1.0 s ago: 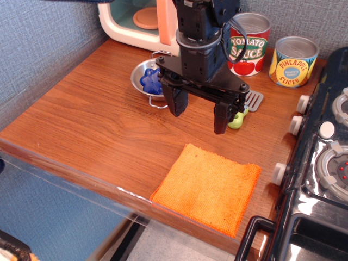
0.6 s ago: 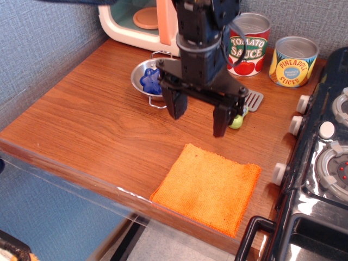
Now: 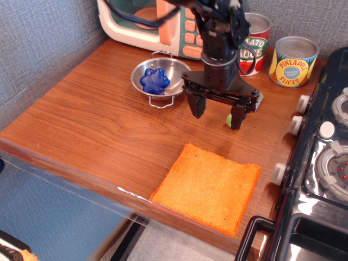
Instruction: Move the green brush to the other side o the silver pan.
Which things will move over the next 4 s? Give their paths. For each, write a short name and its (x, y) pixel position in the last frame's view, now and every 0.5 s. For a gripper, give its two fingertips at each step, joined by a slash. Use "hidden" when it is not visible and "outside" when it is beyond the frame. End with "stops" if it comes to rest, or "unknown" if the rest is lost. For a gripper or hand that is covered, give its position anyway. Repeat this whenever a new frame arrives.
green-handled gray spatula: (245, 109) (243, 109) (240, 108) (228, 81) (142, 46) (122, 66) (101, 86) (94, 94) (95, 96)
black robot gripper: (198, 117)/(235, 129) (212, 120)/(245, 129) (220, 122)/(240, 128) (203, 96)/(227, 101) (120, 65)/(145, 69) (97, 77)/(120, 82) (74, 90)/(95, 96) (70, 86)/(97, 94) (78, 70)/(117, 82)

